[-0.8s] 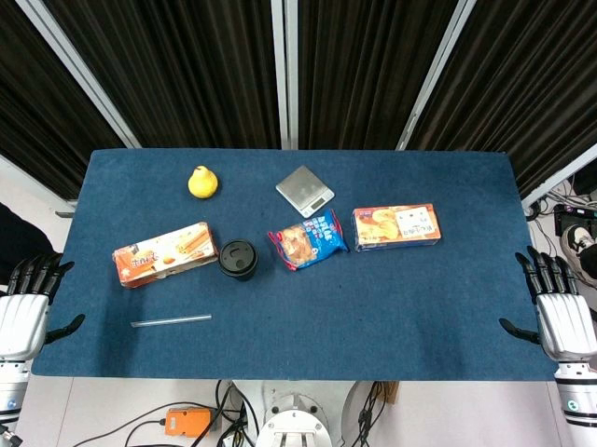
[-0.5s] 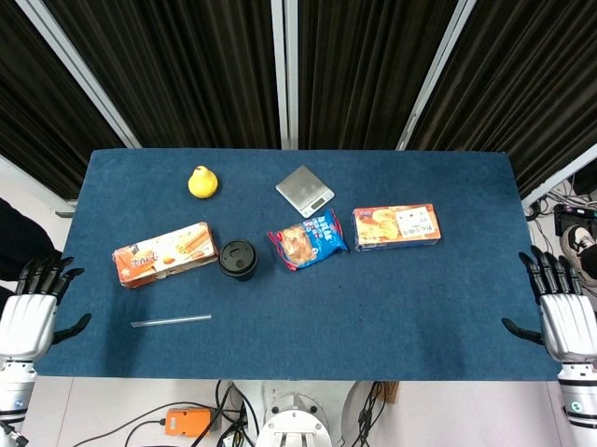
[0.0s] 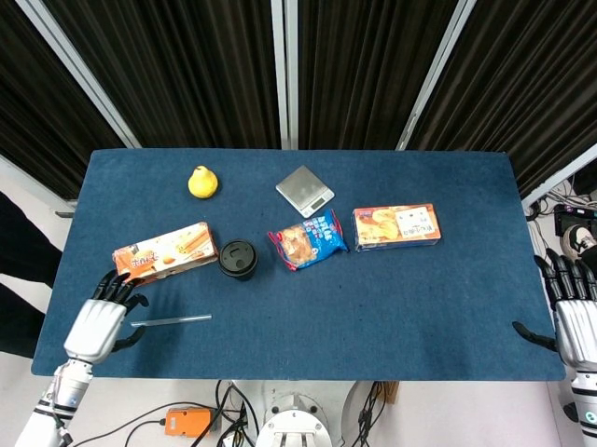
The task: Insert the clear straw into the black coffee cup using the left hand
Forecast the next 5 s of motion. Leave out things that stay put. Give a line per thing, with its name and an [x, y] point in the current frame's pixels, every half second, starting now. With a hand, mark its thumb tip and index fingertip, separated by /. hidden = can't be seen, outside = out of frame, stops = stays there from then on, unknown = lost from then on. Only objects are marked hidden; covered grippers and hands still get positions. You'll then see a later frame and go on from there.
clear straw: [172, 320] [172, 320] [172, 320] [171, 322] [169, 305] [193, 263] [227, 237] [236, 237] [236, 239] [238, 250] [238, 260]
left robot hand: [144, 328]/[146, 304] [173, 333]/[175, 315] [184, 328]/[185, 313] [185, 325]/[186, 315] [182, 307]/[181, 297] [198, 262]/[195, 251] [228, 234]/[223, 224] [236, 231]/[231, 223] [236, 234]/[232, 225] [240, 245]/[237, 235] [238, 255]/[235, 230]
right robot hand: [514, 323]/[535, 257] [508, 322]/[528, 255] [510, 322]/[529, 256] [510, 322]/[530, 256] [504, 328]/[520, 262] [496, 334]/[505, 268] [494, 336]/[500, 271] [493, 336]/[500, 272] [493, 337]/[500, 273] [494, 336]/[502, 272] [496, 335]/[505, 270]

